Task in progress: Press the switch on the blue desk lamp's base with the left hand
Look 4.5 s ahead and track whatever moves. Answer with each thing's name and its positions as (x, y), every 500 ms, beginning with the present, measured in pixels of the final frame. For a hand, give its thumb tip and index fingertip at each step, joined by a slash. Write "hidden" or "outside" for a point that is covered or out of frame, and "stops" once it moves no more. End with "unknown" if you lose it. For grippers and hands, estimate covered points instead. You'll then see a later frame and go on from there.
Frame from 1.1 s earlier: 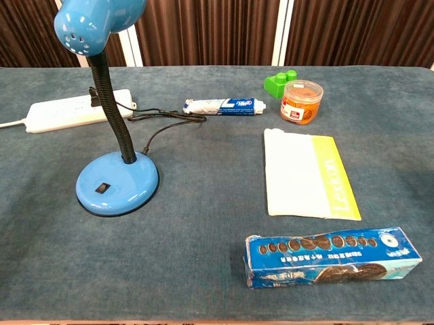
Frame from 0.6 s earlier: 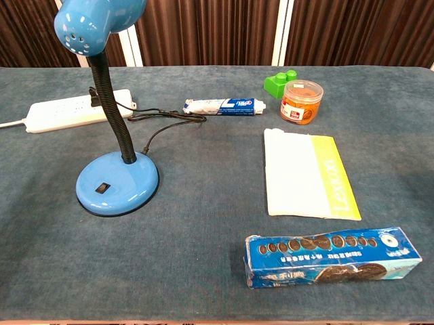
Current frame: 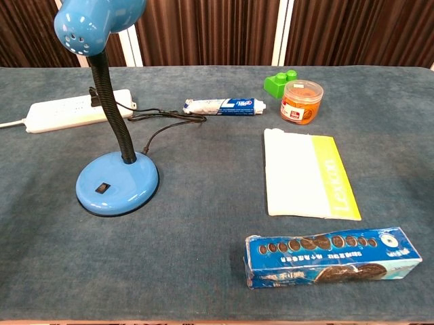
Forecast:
left robot hand: outside outside (13, 186)/(48, 137) (45, 213)/(92, 175) (61, 219)/(105, 182) (64, 219)/(108, 183) (65, 222)/(108, 183) (65, 217)/(108, 174) (50, 175)/(88, 116) outside

